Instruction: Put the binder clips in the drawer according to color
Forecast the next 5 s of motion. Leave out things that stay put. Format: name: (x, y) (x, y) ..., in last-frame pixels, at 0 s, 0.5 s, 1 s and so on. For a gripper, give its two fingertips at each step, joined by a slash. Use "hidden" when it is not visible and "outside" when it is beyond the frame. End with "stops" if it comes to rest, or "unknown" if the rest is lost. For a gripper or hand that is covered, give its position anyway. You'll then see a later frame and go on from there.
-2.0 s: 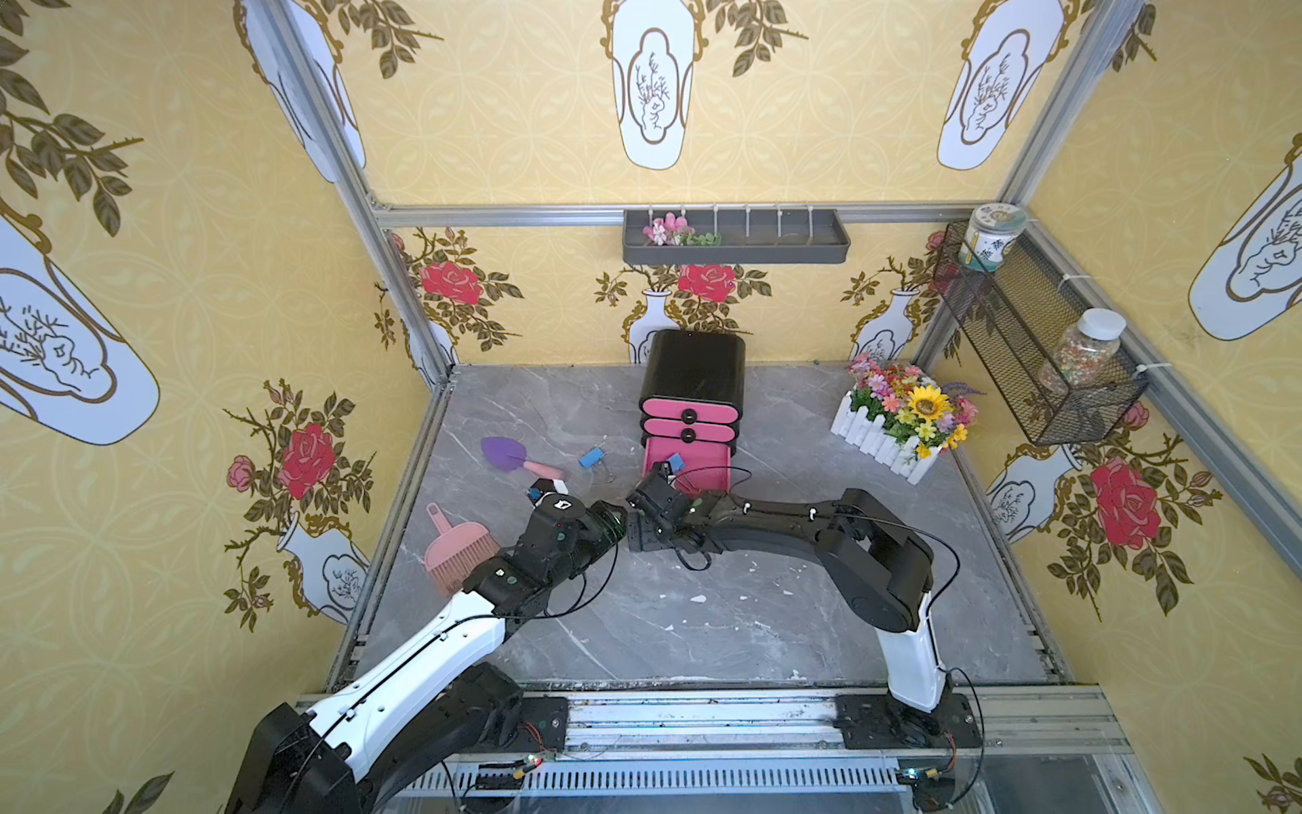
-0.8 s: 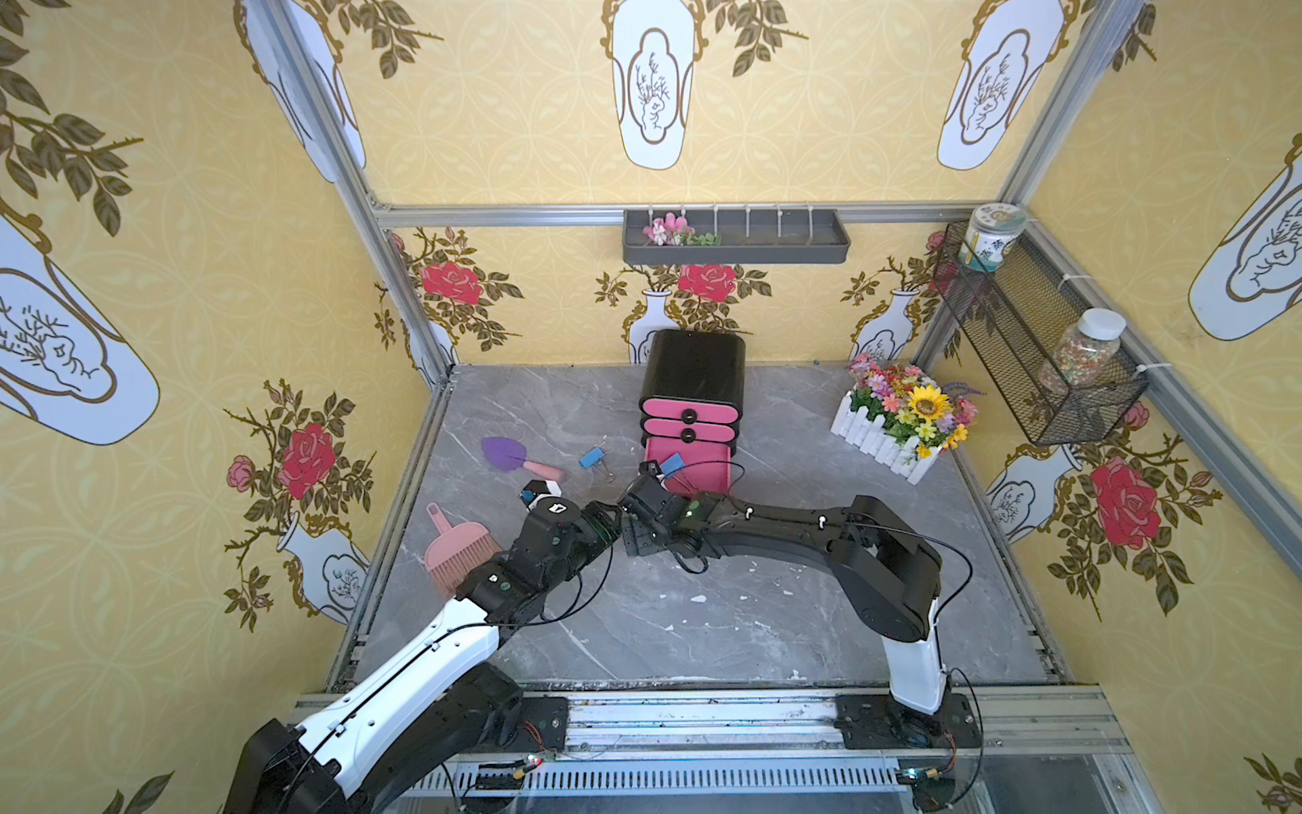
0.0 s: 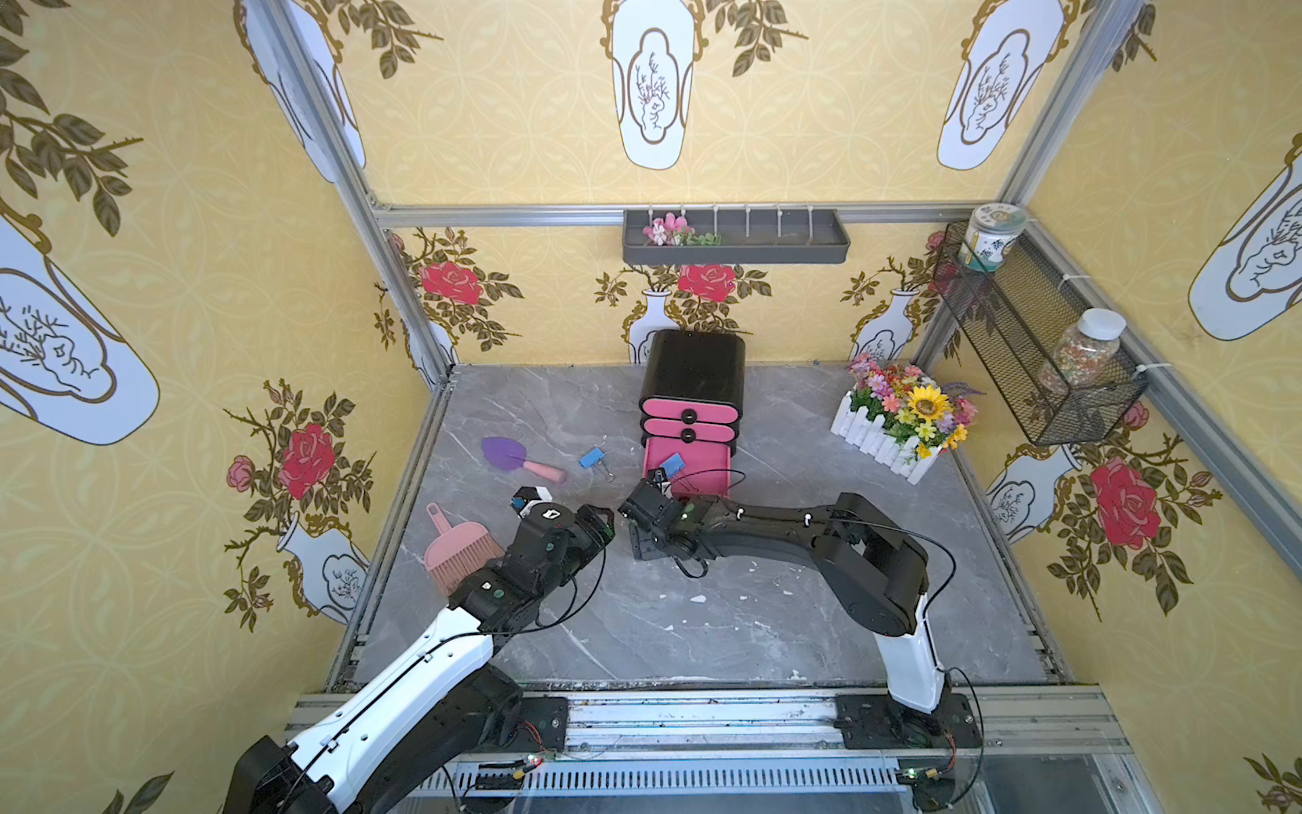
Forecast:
robot's left gripper: (585, 539)/(611, 513) (584, 542)/(611, 516) (584, 543)/(611, 516) (583, 539)/(610, 512) (593, 520)/(620, 493) (594, 503)/(620, 476) (586, 497)/(609, 469) (586, 474)/(611, 447) (587, 459)/(613, 437) (579, 467)/(608, 446) (575, 463)/(605, 445)
robot's right gripper: (639, 539)/(677, 531) (644, 540)/(677, 533) (646, 540)/(673, 534) (642, 550)/(669, 543) (685, 494)/(713, 490) (692, 477)/(717, 475) (685, 468)/(713, 467) (677, 465)/(718, 463) (675, 471)/(722, 462) (688, 476)/(737, 466) (689, 482)/(738, 474)

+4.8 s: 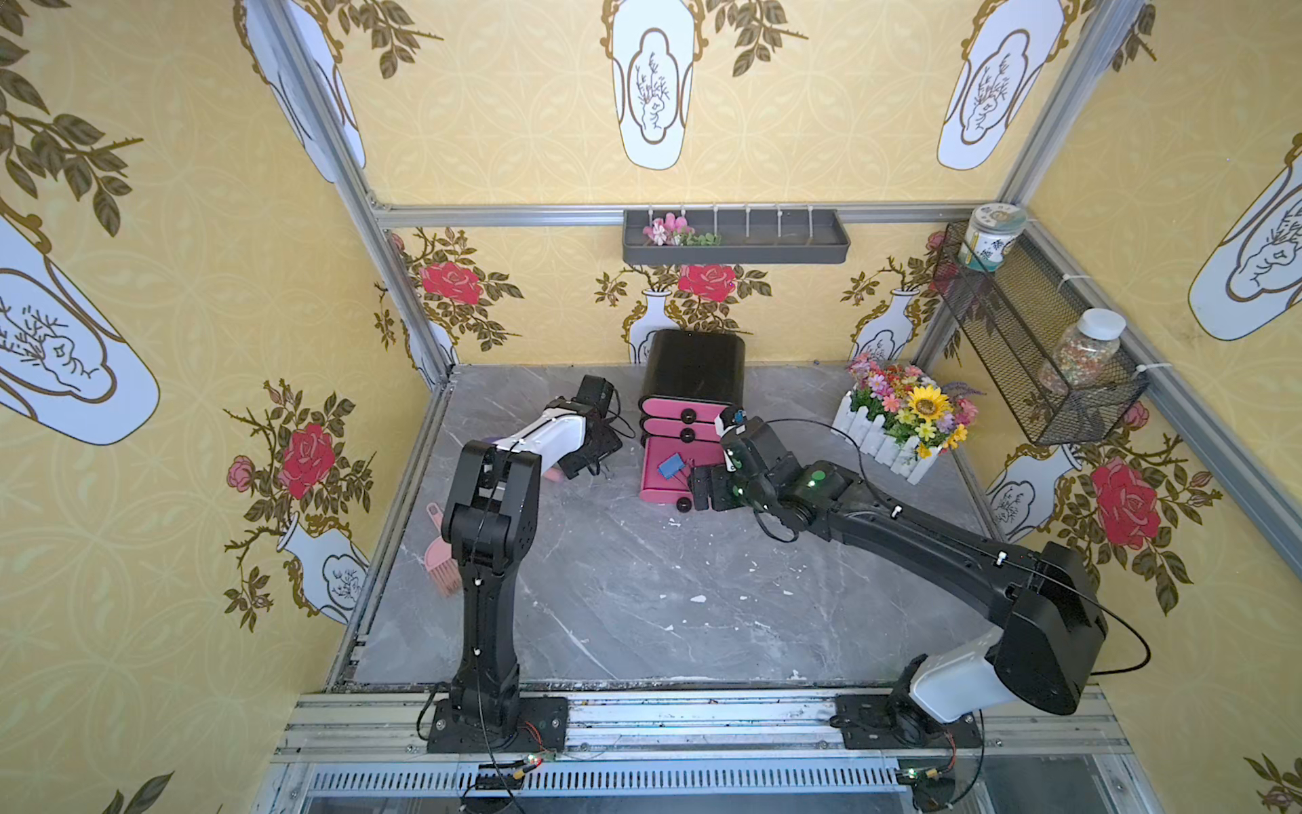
blue binder clip: hidden hidden (596, 466) hidden hidden hidden hidden hidden (708, 464) hidden hidden
robot's left gripper: (574, 467)/(605, 447) (576, 458)/(604, 443) (576, 465)/(602, 452) (577, 467)/(598, 455) (610, 469)/(632, 455) (664, 473)/(679, 454) (683, 471)/(695, 450) (677, 478)/(694, 444) (645, 461)/(668, 431) (609, 511)/(636, 482) (604, 518)/(630, 489)
robot's right gripper: (689, 481)/(738, 472) (689, 483)/(738, 475) (687, 480)/(736, 473) (692, 478)/(741, 471) (721, 486)/(772, 481) (753, 499)/(807, 498) (757, 507)/(811, 507) (741, 514)/(793, 513) (699, 510)/(732, 512) (669, 507)/(698, 511) (670, 510)/(696, 514)

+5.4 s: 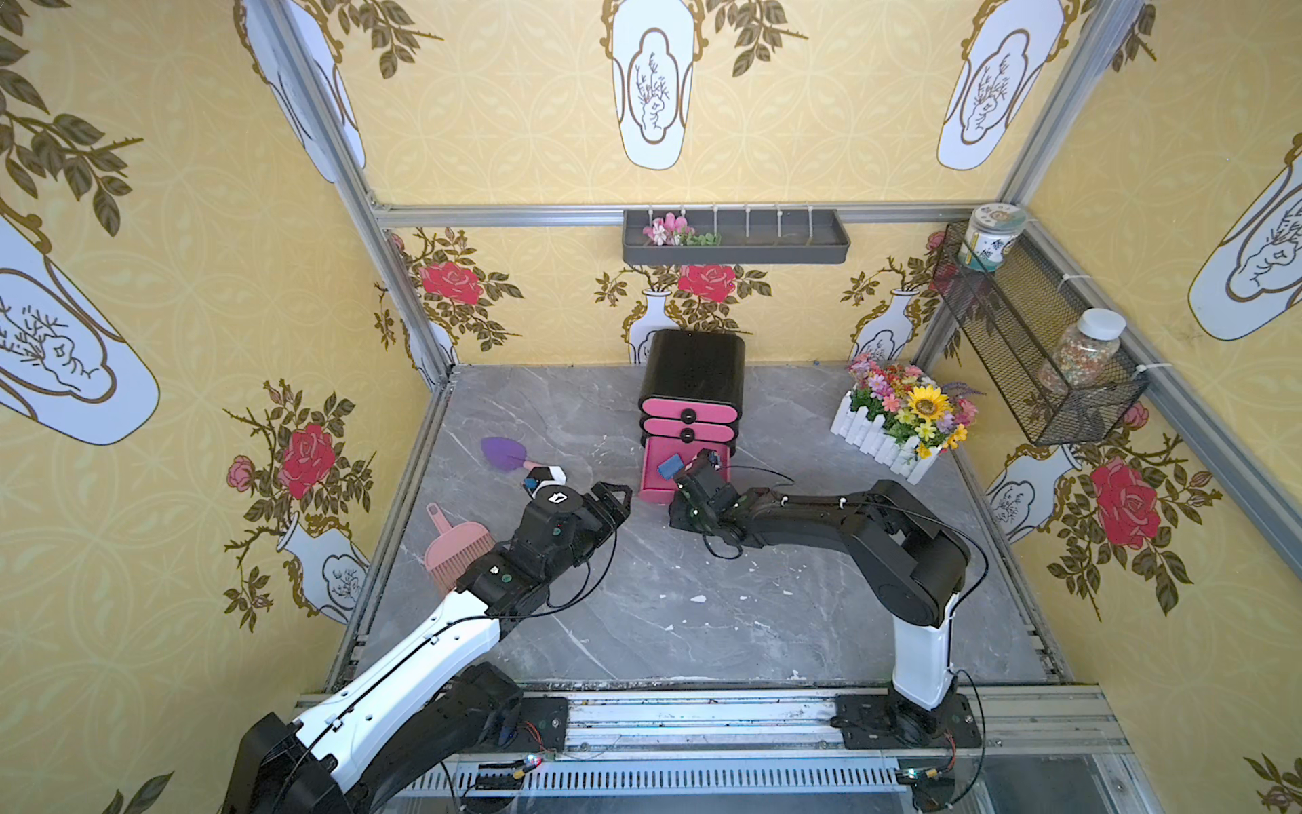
pink bottom drawer: (686, 472) (684, 466) (685, 458) (686, 454) (686, 452) stops
robot's left gripper: (603, 519)/(629, 490) (604, 519)/(631, 490) (605, 517)/(632, 488) (607, 518)/(633, 489) (628, 520)/(644, 496) (648, 493)/(659, 473) (661, 473)/(668, 461) (672, 464)/(681, 443) (671, 503)/(681, 478) (607, 458)/(642, 434) (505, 467)/(552, 444)
robot's right gripper: (670, 509)/(689, 512) (674, 500)/(687, 503) (679, 479)/(690, 483) (684, 465)/(696, 470) (675, 469)/(704, 479) (700, 480)/(743, 486) (730, 489)/(776, 496) (738, 496)/(784, 504) (743, 496)/(795, 504) (784, 475)/(841, 484) (802, 464)/(859, 466)

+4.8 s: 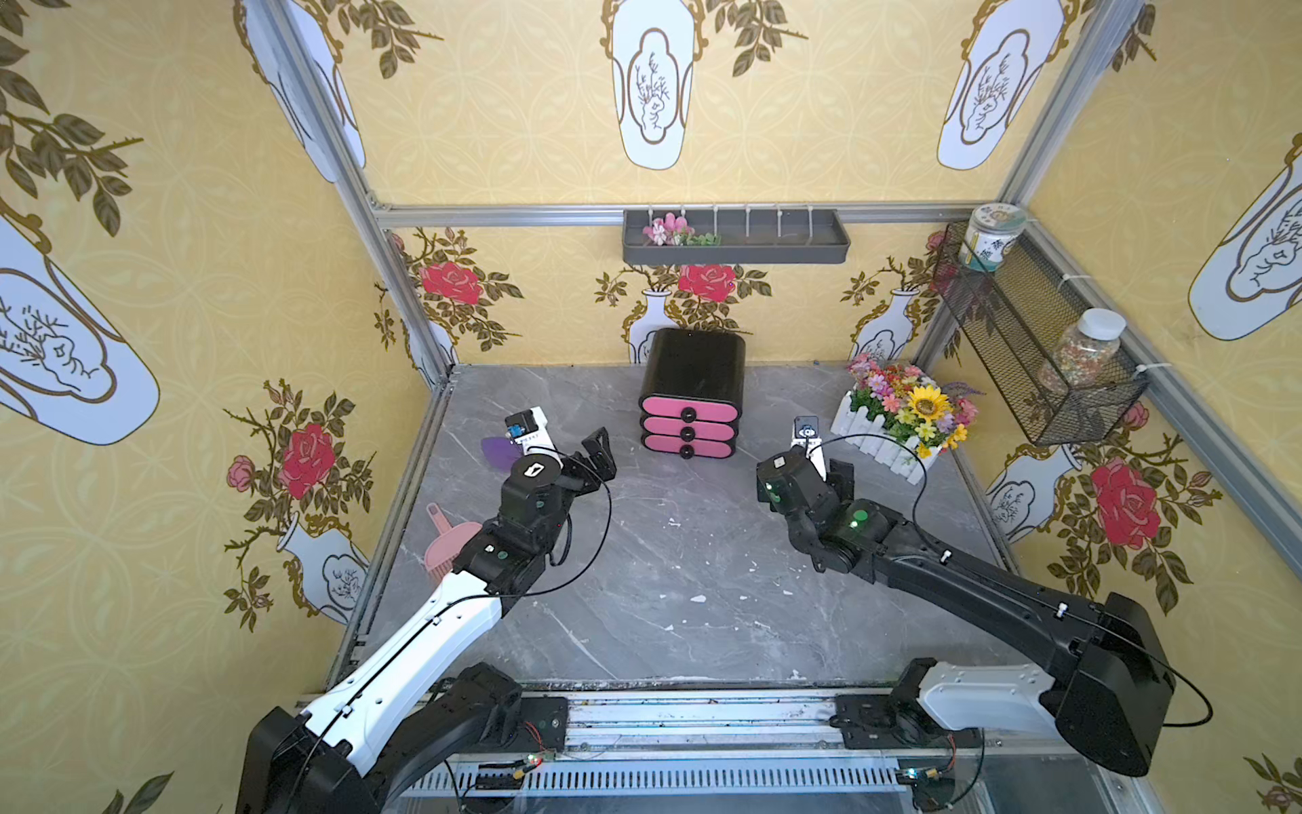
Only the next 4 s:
robot's left gripper: (556, 447)/(605, 431) (471, 496)/(518, 470) (470, 517)/(519, 498) (472, 501)/(522, 485) stops
robot's right gripper: (773, 462)/(831, 462) (844, 501)/(898, 507) (849, 495)/(901, 502) (835, 493)/(885, 496) stops

